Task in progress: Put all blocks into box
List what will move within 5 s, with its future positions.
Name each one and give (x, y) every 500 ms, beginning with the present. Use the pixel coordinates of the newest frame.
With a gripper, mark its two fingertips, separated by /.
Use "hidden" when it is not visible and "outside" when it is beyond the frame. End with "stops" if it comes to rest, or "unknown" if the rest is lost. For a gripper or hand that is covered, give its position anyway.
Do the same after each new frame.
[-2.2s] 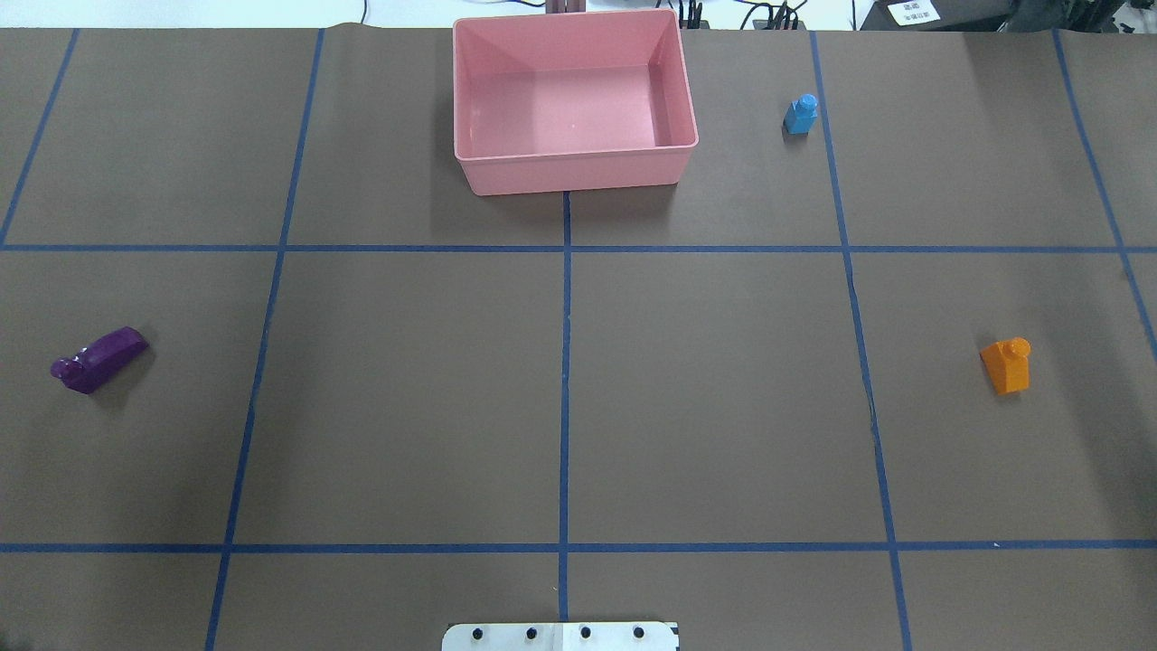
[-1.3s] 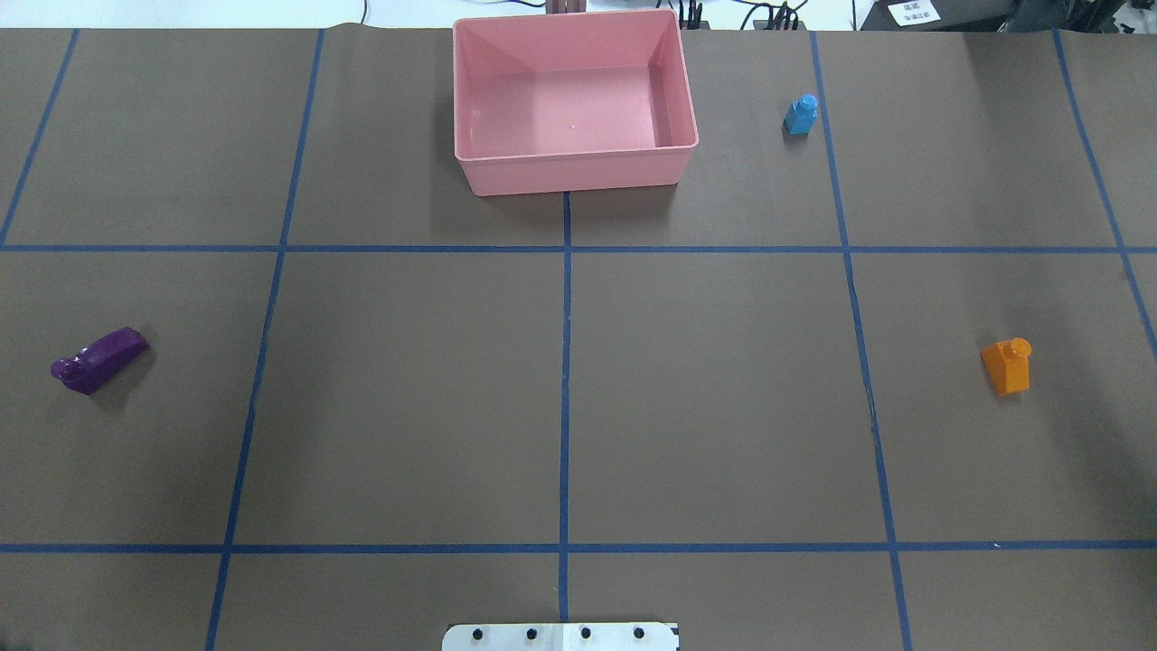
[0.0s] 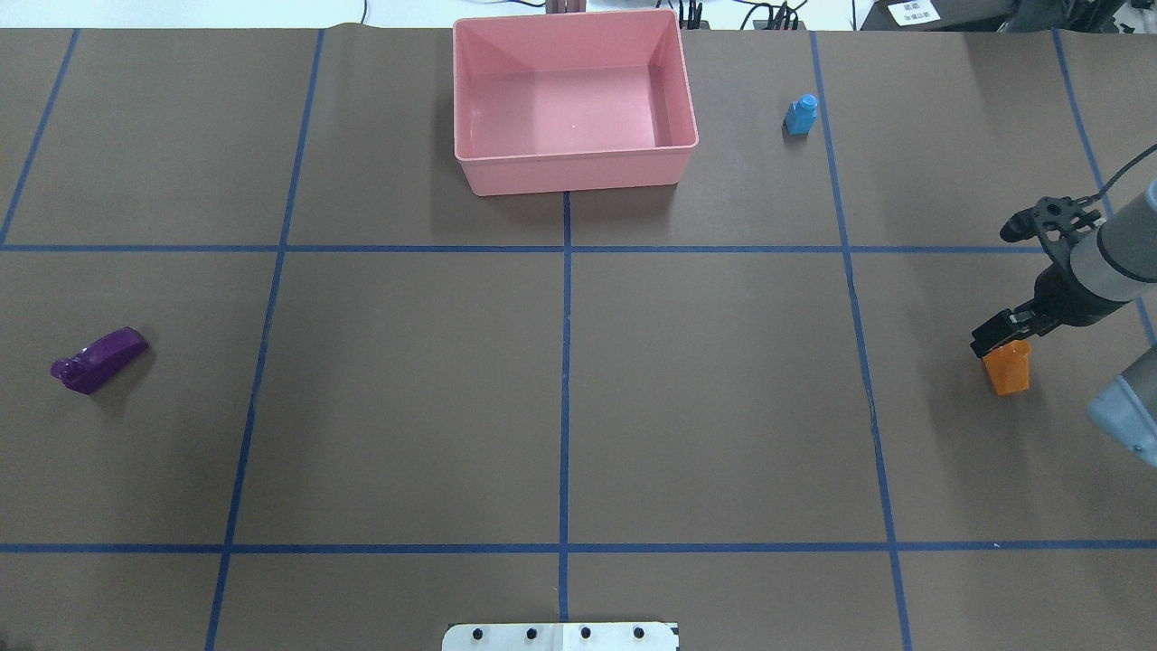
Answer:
orange block: (1007, 365) (1005, 363) (1003, 360) (967, 283) (890, 182) (760, 110) (659, 61) (618, 62) (587, 100) (576, 135) (573, 125)
robot's left gripper: outside outside outside outside outside (7, 308)/(56, 342) (44, 330)/(94, 363) (62, 341)/(110, 373) (66, 347)/(114, 378) (73, 351)/(112, 376) (85, 356)/(104, 369)
robot's right gripper: (977, 350)/(1034, 330) (986, 367)/(1036, 350) (990, 358)/(1012, 352) (976, 295)/(1001, 291) (872, 174)/(900, 176) (719, 93)/(748, 99) (637, 54)/(664, 59) (605, 47)/(631, 51) (576, 95)/(600, 97) (568, 117)/(606, 119) (545, 76)/(611, 83)

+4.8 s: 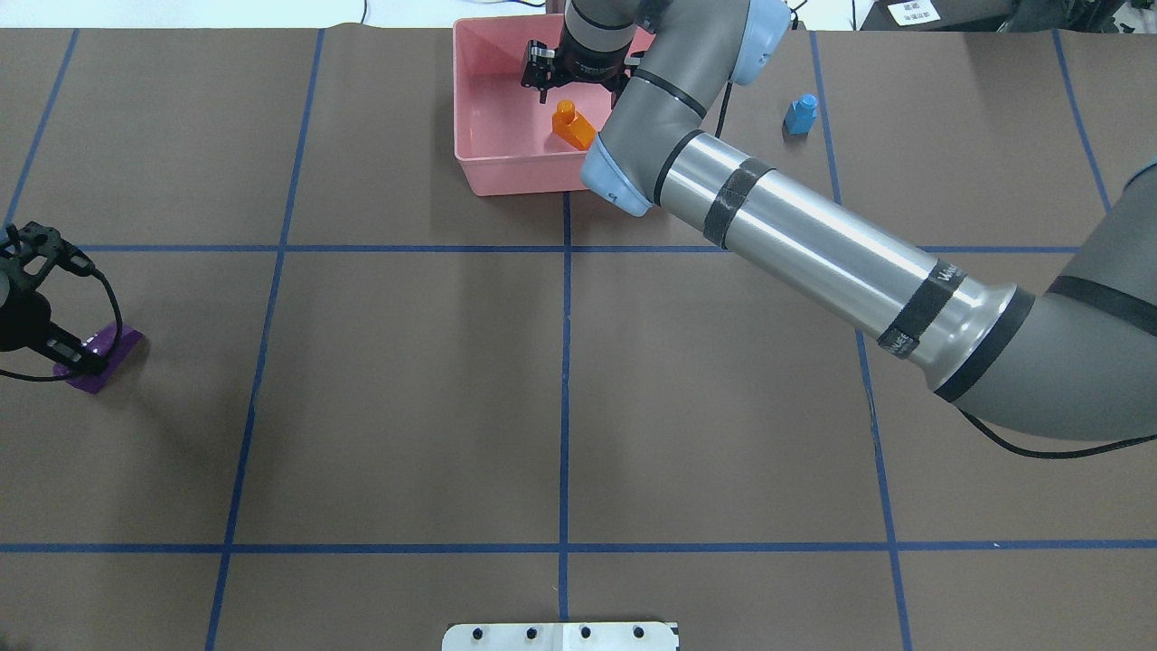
purple block: (99, 358) (101, 355) (94, 335) (136, 254) (211, 147) (298, 73) (389, 21) (445, 1) (473, 3) (484, 20) (493, 90)
small blue block: (801, 114) hidden (801, 114) (801, 114) (801, 114) (801, 114) (801, 114) (801, 114) (801, 114) (806, 109) (804, 72)
robot's left gripper: (82, 355)/(106, 370) (87, 355)/(105, 367) (85, 337)/(103, 347) (121, 265)/(143, 268) (197, 160)/(221, 155) (291, 45)/(316, 35) outside outside outside (466, 13)/(490, 4) (455, 26)/(512, 5)
robot's right gripper: (549, 99)/(611, 104) (557, 33)/(626, 45) outside outside (785, 59)/(853, 36) (795, 81)/(855, 57) (790, 99)/(846, 77) (768, 121)/(823, 100) (780, 120)/(830, 101) (796, 111)/(817, 104) (795, 70)/(817, 65)

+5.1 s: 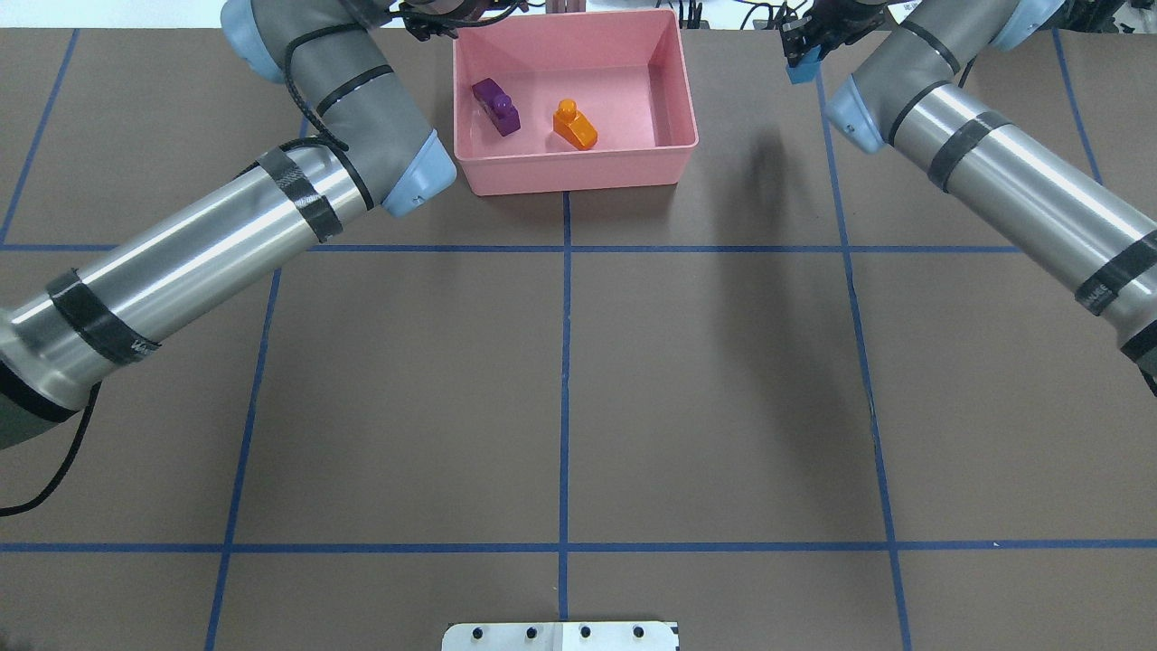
small blue block: (803, 63) (725, 58) (647, 52) (624, 80) (629, 114) (637, 113) stops
robot's left gripper: (455, 27)/(516, 4) (425, 25)/(494, 3) (285, 59)/(365, 61) (135, 180)/(217, 192) (7, 287)/(91, 301) outside outside outside outside/(15, 537) outside/(16, 560) outside
robot's right gripper: (791, 60)/(813, 55) (721, 9)/(745, 9) (627, 32)/(651, 33) (598, 72)/(622, 71) (586, 66)/(642, 64) (595, 47)/(662, 49) (646, 70)/(713, 74) (707, 90)/(774, 94) (850, 128)/(917, 128) (907, 156)/(980, 151) (923, 172)/(997, 166)

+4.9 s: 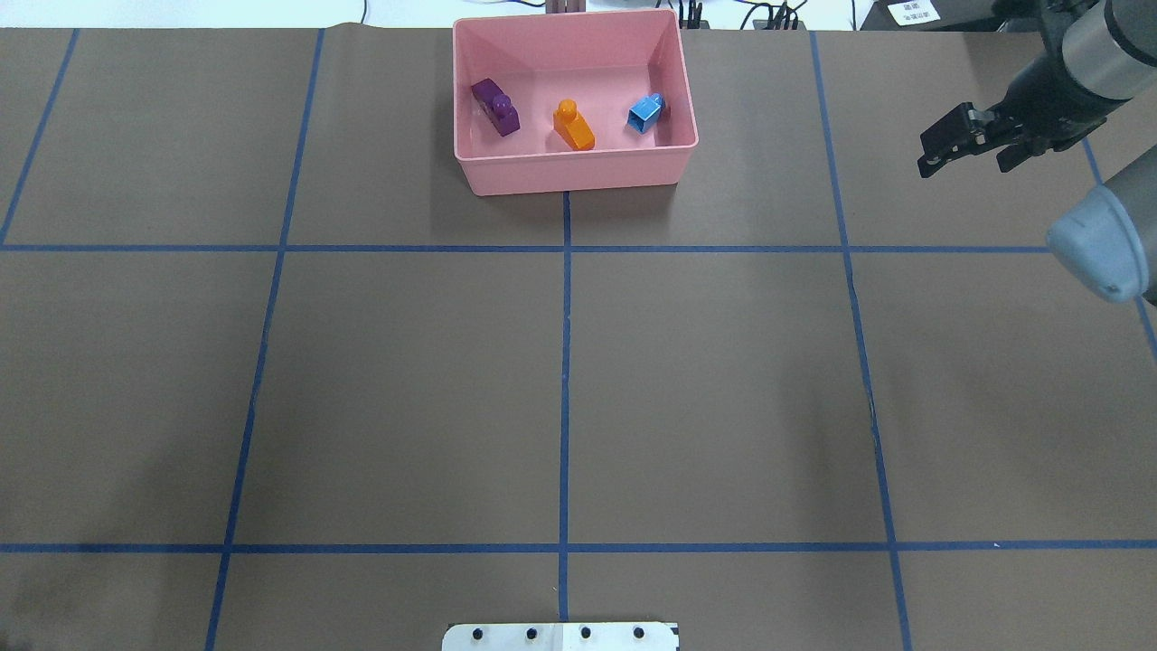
long blue studded block: hidden hidden hidden hidden hidden hidden hidden (4, 645) (100, 598) (196, 552) (237, 492)
robot's left gripper: outside outside/(3, 598) outside/(5, 617) outside outside outside outside outside/(0, 629) (106, 617)/(122, 586) (187, 551)/(200, 520) (226, 492)/(237, 461)
robot's right gripper: (923, 171)/(997, 165) (922, 176)/(996, 169) (922, 178)/(996, 170) (929, 183)/(1002, 174) (933, 186)/(1006, 177) (933, 186)/(1006, 177) (944, 196)/(1017, 187) (977, 221)/(1050, 210) (1007, 244)/(1081, 230) (1118, 298)/outside outside

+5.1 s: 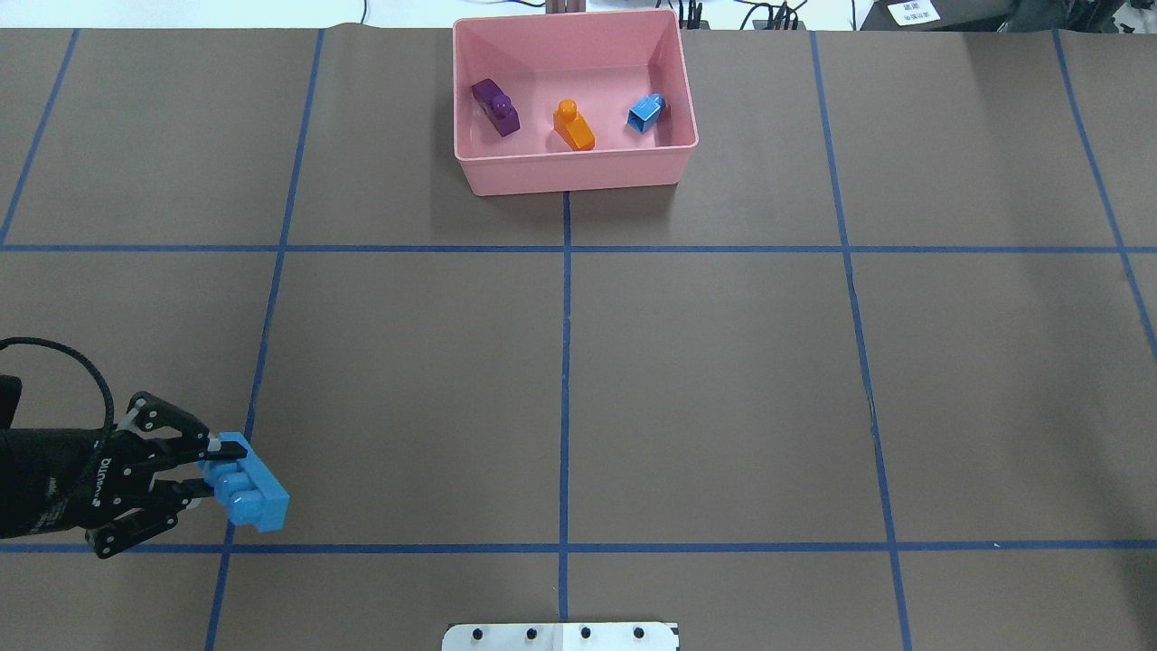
purple block: (495, 107) (495, 107) (495, 107) (495, 107) (495, 107) (495, 107) (495, 107) (495, 107) hidden hidden (483, 127)
long blue studded block: (244, 481) (320, 389) (405, 308) (450, 280) (482, 258) (481, 253) (488, 244) (525, 194) (555, 117) (556, 79) (541, 77)
robot's left gripper: (236, 478)/(247, 447) (305, 386)/(316, 356) (384, 307)/(395, 278) (447, 264)/(458, 235) (462, 253)/(473, 224) (460, 249)/(471, 220) (461, 248)/(472, 219) (496, 196)/(506, 167) (527, 117)/(533, 89) (503, 61)/(505, 34) (497, 69)/(502, 22)

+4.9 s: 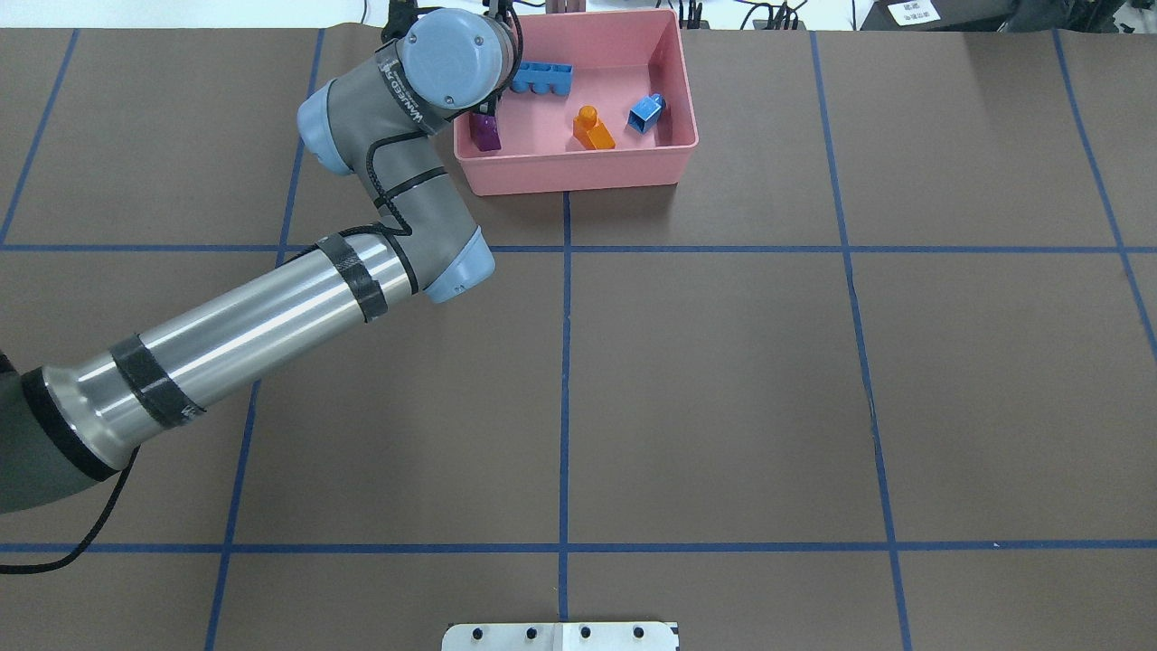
robot's left gripper: (495, 68)/(500, 25) (501, 76)/(512, 5) (502, 76)/(513, 5) (504, 75)/(514, 4) (513, 83)/(524, 11) (517, 82)/(529, 9) (521, 78)/(533, 5) (523, 76)/(535, 1) (524, 74)/outside (524, 73)/outside (474, 72)/outside

